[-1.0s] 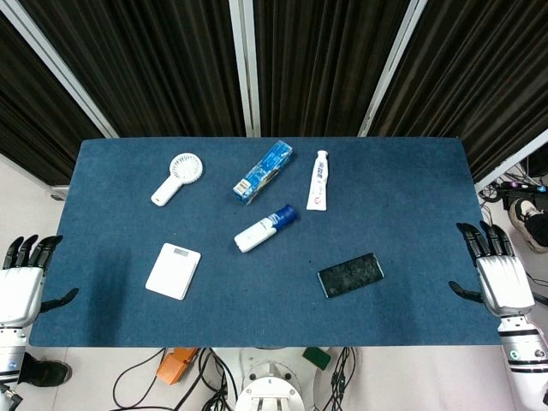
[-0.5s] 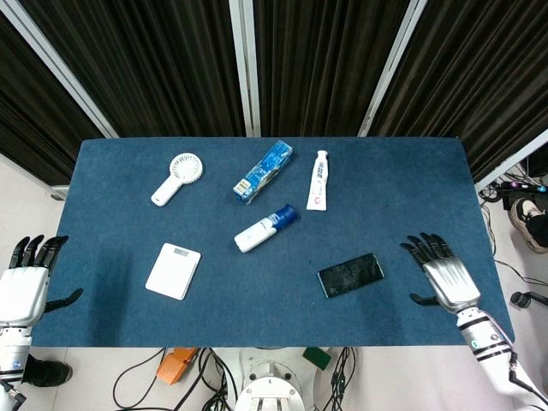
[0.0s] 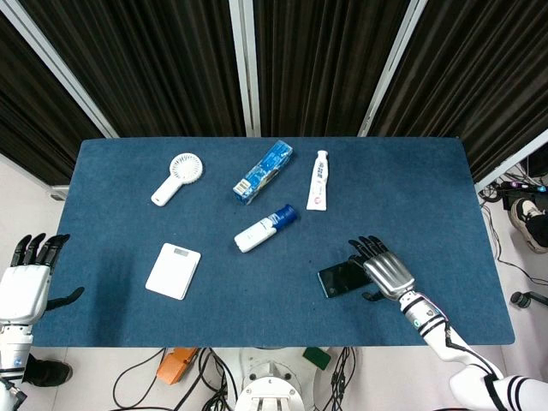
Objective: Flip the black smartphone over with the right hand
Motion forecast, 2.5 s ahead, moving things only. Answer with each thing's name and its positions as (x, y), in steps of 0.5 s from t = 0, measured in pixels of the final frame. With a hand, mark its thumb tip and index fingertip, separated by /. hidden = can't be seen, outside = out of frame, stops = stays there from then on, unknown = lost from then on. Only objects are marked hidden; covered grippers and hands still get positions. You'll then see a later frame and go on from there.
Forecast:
smartphone with teal back: (350, 275) (350, 274) (351, 269) (347, 253) (344, 248) (344, 248)
right robot hand: (363, 295)/(349, 241) (358, 292)/(344, 241) (358, 281)/(345, 238) (356, 254)/(346, 220) (364, 240)/(356, 206) (410, 241)/(404, 205)

